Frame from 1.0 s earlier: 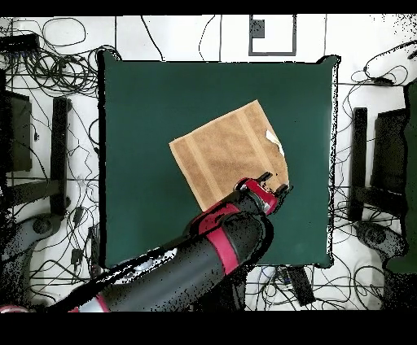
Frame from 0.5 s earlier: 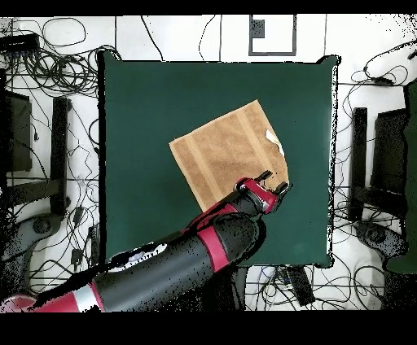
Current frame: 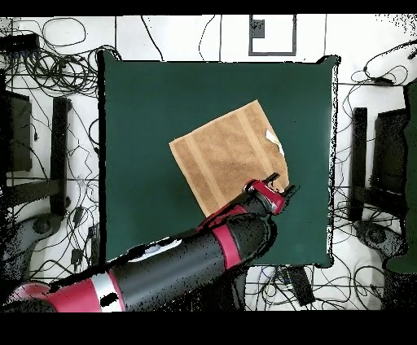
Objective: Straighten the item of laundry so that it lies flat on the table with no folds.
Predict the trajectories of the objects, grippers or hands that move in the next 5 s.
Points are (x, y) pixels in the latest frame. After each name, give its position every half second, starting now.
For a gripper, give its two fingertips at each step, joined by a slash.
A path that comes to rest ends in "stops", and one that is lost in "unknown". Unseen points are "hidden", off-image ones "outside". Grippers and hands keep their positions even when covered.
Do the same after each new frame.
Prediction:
gripper: (284, 174)/(295, 182) (286, 177)/(297, 185) (279, 175)/(290, 183) (278, 177)/(289, 184) (278, 176)/(288, 184) (278, 176)/(289, 184) (283, 180)/(293, 188) (282, 185)/(292, 193) (286, 198)/(295, 207) (289, 201)/(298, 210) (288, 197)/(297, 206)

